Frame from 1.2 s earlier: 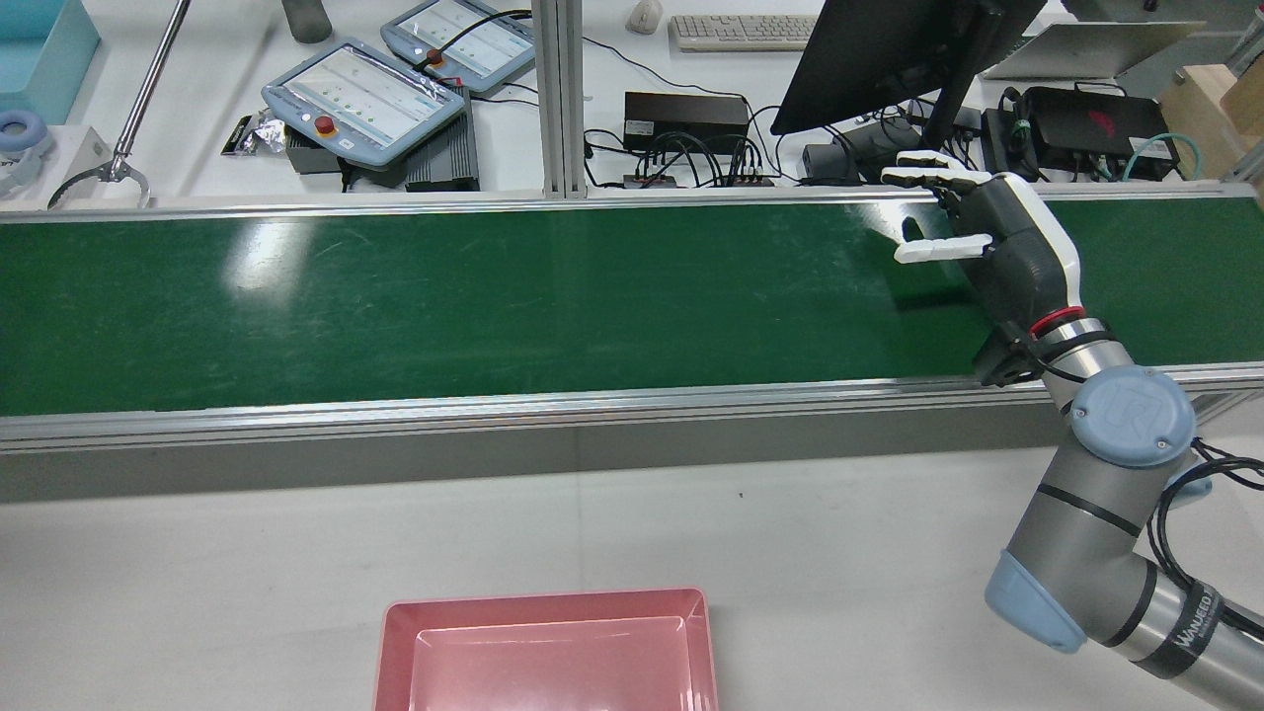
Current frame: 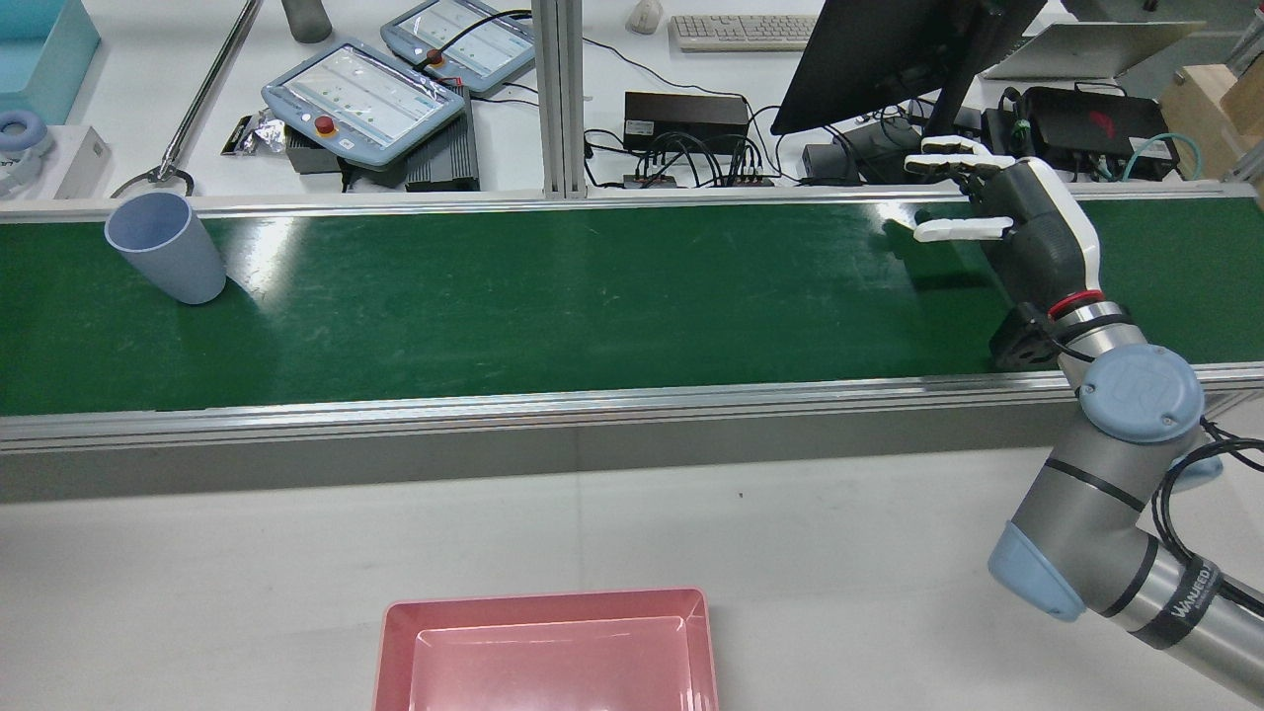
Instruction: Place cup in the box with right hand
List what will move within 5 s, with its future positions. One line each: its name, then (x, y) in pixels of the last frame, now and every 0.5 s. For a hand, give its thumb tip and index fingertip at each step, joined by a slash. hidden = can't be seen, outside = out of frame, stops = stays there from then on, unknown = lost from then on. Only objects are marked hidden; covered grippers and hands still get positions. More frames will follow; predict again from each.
light blue plastic cup: (170, 247) (289, 242) (405, 239) (519, 237) (631, 234) (747, 231) (839, 228) (910, 221) (911, 209) (822, 271) (703, 488)
right robot hand: (916, 233)/(907, 162) (904, 224)/(897, 149) (895, 223)/(890, 146) (887, 227)/(883, 148) (883, 246)/(876, 169) (883, 253)/(871, 174) (882, 250)/(871, 173) (880, 228)/(879, 170) (896, 206)/(886, 154) (802, 288)/(778, 205) (673, 531)/(651, 424)

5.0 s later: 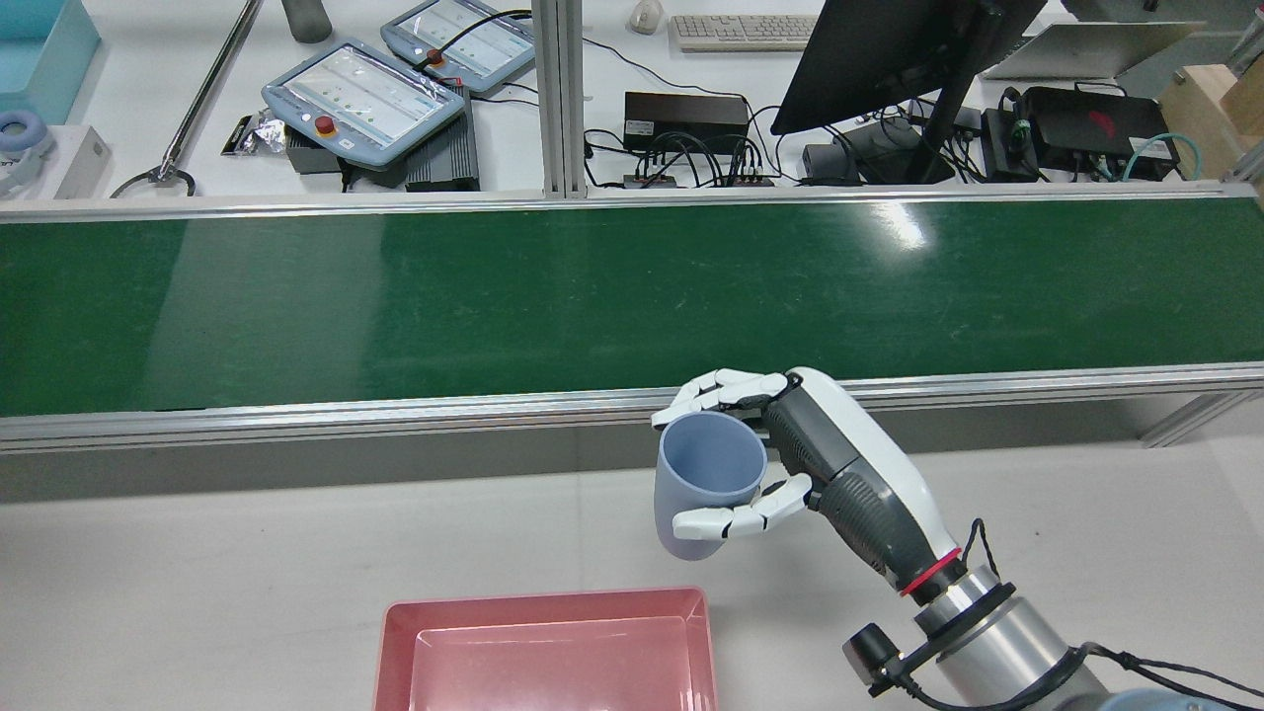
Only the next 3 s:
light blue plastic cup: (705, 482) (675, 556) (646, 630) (608, 672) (560, 677) (513, 682) (470, 690)
right robot hand: (675, 525)/(654, 421) (647, 594)/(616, 460) (618, 662)/(579, 500) (667, 614)/(624, 454) (807, 430)/(764, 306) (959, 263)/(918, 175) (1175, 186)/(1149, 131)

